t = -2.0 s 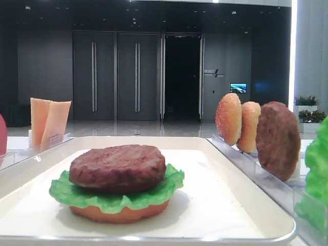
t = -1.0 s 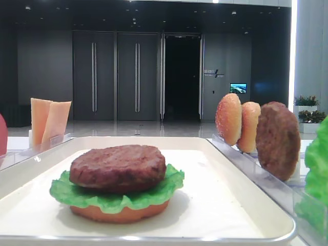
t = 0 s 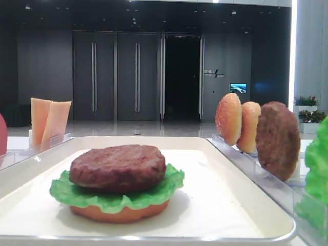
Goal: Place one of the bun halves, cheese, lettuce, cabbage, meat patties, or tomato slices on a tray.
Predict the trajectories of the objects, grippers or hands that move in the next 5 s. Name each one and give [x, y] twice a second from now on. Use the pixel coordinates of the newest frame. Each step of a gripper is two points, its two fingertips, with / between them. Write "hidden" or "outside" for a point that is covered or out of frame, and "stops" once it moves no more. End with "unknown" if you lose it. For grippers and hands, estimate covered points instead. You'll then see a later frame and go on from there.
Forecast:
robot's left gripper: outside outside outside outside outside/[12, 83] [5, 85]/[37, 86] [37, 85]/[69, 85] [53, 85]/[86, 84] [54, 85]/[87, 84] [56, 101]/[88, 99] [54, 110]/[87, 110]

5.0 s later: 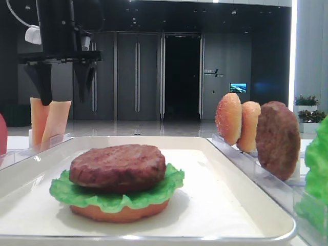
orange cheese slice: [55, 125] [55, 125] [55, 125] [55, 120] [56, 113] [60, 92] [64, 72] [66, 66] [70, 64] [91, 75] [116, 61]
robot's left gripper: [54, 111]/[86, 111] [53, 120]/[82, 121] [59, 120]/[67, 121] [61, 120]/[63, 121] [63, 107]/[64, 107] [63, 80]/[65, 80] [69, 66]/[70, 65] [67, 63]/[69, 62] [73, 57]/[75, 56] [94, 67]/[96, 66] [116, 50]/[118, 48]

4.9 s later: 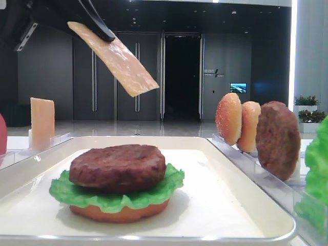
orange cheese slice: [115, 59] [119, 70] [119, 100] [119, 120] [118, 133] [111, 146] [113, 154] stops
robot's left gripper: [115, 53]/[117, 50] [119, 63]/[120, 60] [118, 98]/[120, 95] [117, 111]/[119, 108] [115, 123]/[117, 120] [96, 148]/[133, 100] [66, 126]/[110, 85] [12, 90]/[55, 73] outside/[28, 75] outside outside

